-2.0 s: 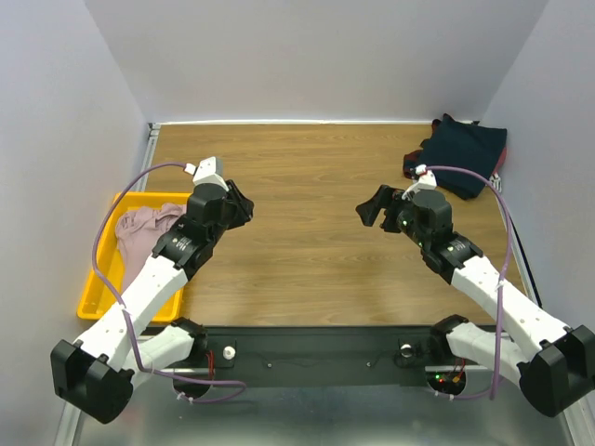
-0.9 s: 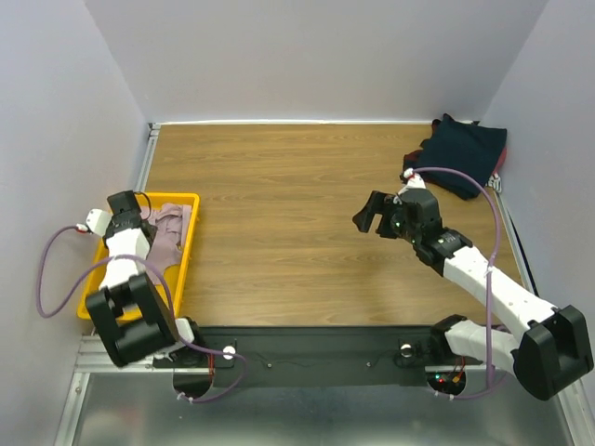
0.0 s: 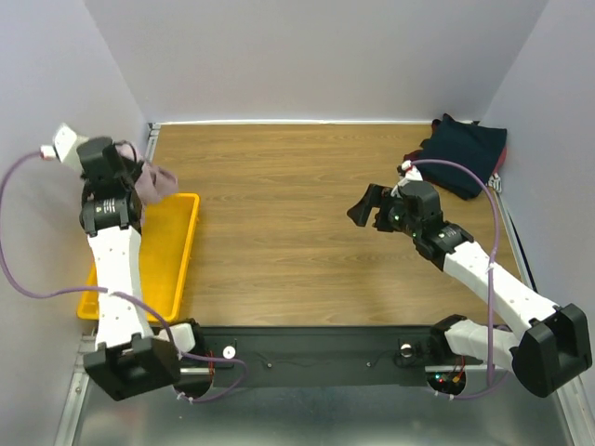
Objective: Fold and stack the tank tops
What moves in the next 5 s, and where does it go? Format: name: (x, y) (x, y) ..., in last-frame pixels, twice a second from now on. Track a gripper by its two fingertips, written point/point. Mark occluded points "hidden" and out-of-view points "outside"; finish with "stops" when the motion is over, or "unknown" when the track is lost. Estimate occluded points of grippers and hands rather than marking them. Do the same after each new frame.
pink tank top: (144, 184) (286, 133) (323, 227) (324, 228) (324, 228) (324, 228) (326, 228) (327, 227) (322, 215) (314, 194) (325, 202)
robot's left gripper: (128, 159)/(128, 159) (252, 112)/(258, 110) (250, 187)/(265, 181) (260, 235)/(266, 233) (267, 240)/(274, 237) (268, 246)/(278, 242) (268, 247)/(279, 244) (270, 248)/(282, 246) (276, 243)/(276, 243) (225, 144)/(225, 144) (197, 105)/(197, 105)
robot's right gripper: (347, 212)/(372, 216) (356, 197)/(383, 203) (359, 204)/(386, 211) (318, 242)/(337, 240) (285, 242)/(302, 236) (287, 242)/(290, 241) (303, 198)/(303, 198) (313, 194)/(313, 194) (316, 191)/(316, 191) (360, 131)/(360, 131) (441, 111)/(441, 111)

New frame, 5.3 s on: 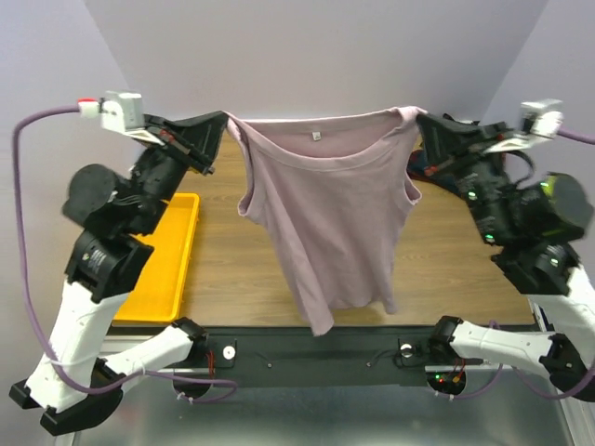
robot's left gripper: (229, 113)/(229, 113) (282, 137)/(282, 137) (264, 135)/(278, 129) (301, 251)/(312, 247) (322, 267)/(330, 262) (321, 270)/(330, 265) (320, 271)/(330, 266) (319, 274)/(328, 268) (320, 274)/(328, 270) (324, 269)/(324, 269) (306, 246)/(306, 246)
robot's right gripper: (416, 111)/(416, 111) (374, 138)/(374, 138) (358, 133)/(382, 142) (378, 189)/(399, 197) (379, 212)/(400, 220) (379, 211)/(399, 219) (379, 214)/(399, 222) (378, 214)/(399, 222) (378, 214)/(399, 222) (379, 214)/(399, 222) (378, 233)/(397, 241)

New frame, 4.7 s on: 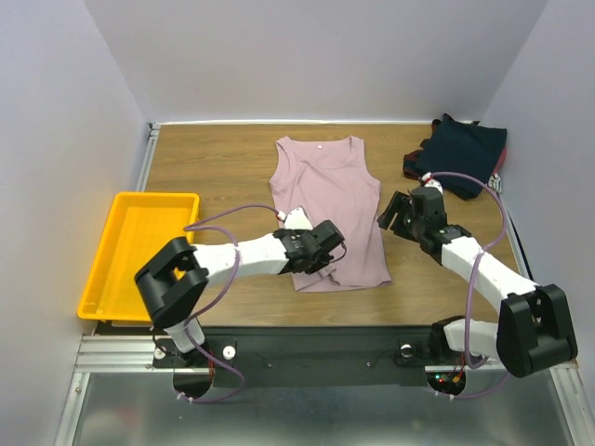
robot's left gripper: (323, 261)/(323, 261) (307, 249)/(307, 249) (323, 271)/(329, 268) (325, 272)/(332, 269) (315, 276)/(322, 272) (310, 275)/(318, 271) (310, 275)/(319, 272) (310, 276)/(320, 272) (307, 277)/(318, 273) (310, 278)/(318, 276) (314, 276)/(316, 275)
robot's right gripper: (379, 218)/(399, 226) (376, 244)/(395, 253) (363, 248)/(378, 254) (364, 250)/(380, 256) (366, 250)/(382, 256) (368, 260)/(384, 265) (369, 260)/(384, 265) stops

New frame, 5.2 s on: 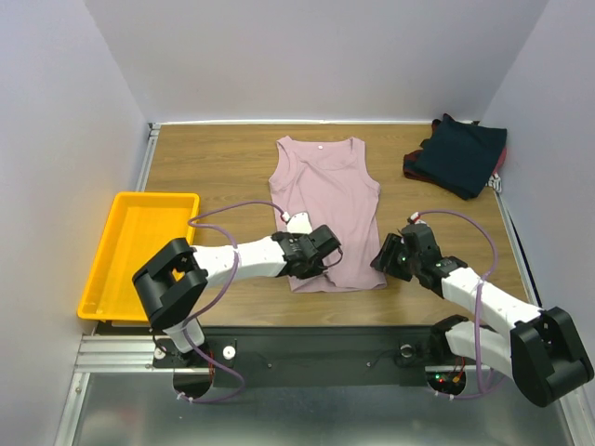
pink tank top: (327, 216) (327, 216) (327, 216) (327, 216) (327, 216) (327, 216) (327, 212) (321, 202) (301, 197) (305, 111) (313, 134)
robot's left gripper: (315, 270)/(316, 270) (303, 254)/(304, 254) (295, 253)/(297, 252) (288, 251)/(289, 250) (288, 251)/(289, 251) (287, 253)/(288, 252) (276, 242)/(278, 242) (222, 176)/(223, 175) (198, 124)/(198, 123) (216, 45)/(217, 43) (220, 111)/(221, 110)
robot's right gripper: (371, 263)/(387, 269) (374, 270)/(387, 276) (364, 258)/(376, 260) (374, 274)/(383, 275) (373, 278)/(383, 279) (377, 283)/(381, 283) (373, 265)/(373, 265) (431, 153)/(431, 153) (394, 95)/(394, 95) (401, 48)/(401, 48) (404, 113)/(404, 113)

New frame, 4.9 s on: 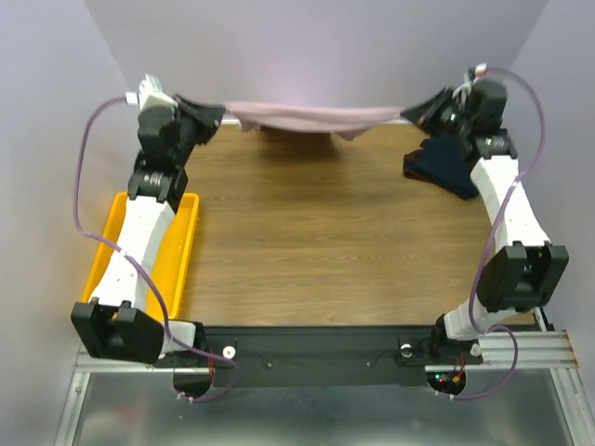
pink tank top: (312, 119) (314, 201) (317, 208) (318, 211) (318, 211) (318, 211) (319, 213) (323, 217) stops
robot's left gripper: (220, 111)/(221, 110) (243, 245)/(244, 244) (251, 267)/(252, 266) (239, 253)/(250, 244) (246, 206)/(258, 199) (247, 198)/(256, 193) (251, 196)/(253, 195) (248, 211)/(249, 210) (247, 206)/(254, 201) (254, 212)/(261, 207) (255, 211)/(260, 207)
robot's right gripper: (404, 113)/(404, 113) (390, 249)/(390, 249) (393, 256)/(395, 258) (395, 239)/(408, 251) (282, 253)/(295, 251) (249, 275)/(259, 271) (255, 283)/(262, 280) (276, 311)/(281, 308) (263, 297)/(270, 293) stops

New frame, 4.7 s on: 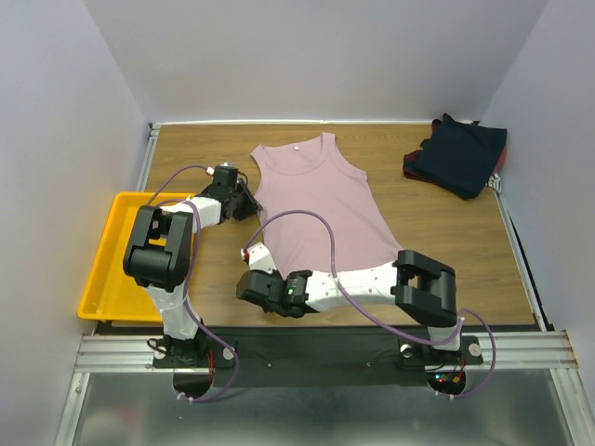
pink tank top: (323, 217) (323, 217) (323, 217) (323, 217) (323, 217) (321, 219) (315, 222) (310, 223) (309, 223) (312, 223) (315, 223)
robot's left gripper: (254, 211)/(261, 206) (255, 211)/(260, 207) (256, 210)/(259, 208) (257, 209)/(258, 208) (257, 209)/(258, 208) (257, 209)/(258, 208) (250, 210)/(251, 209) (242, 211)/(243, 211) (242, 199)/(243, 198) (264, 193)/(265, 193) (279, 194)/(280, 193)
robot's right gripper: (264, 295)/(270, 292) (266, 298)/(273, 294) (267, 300)/(273, 295) (269, 301)/(275, 296) (269, 300)/(275, 296) (268, 302)/(268, 301) (254, 309)/(254, 309) (255, 312)/(255, 312) (253, 295)/(253, 295) (281, 287)/(281, 287) (300, 291)/(300, 291)

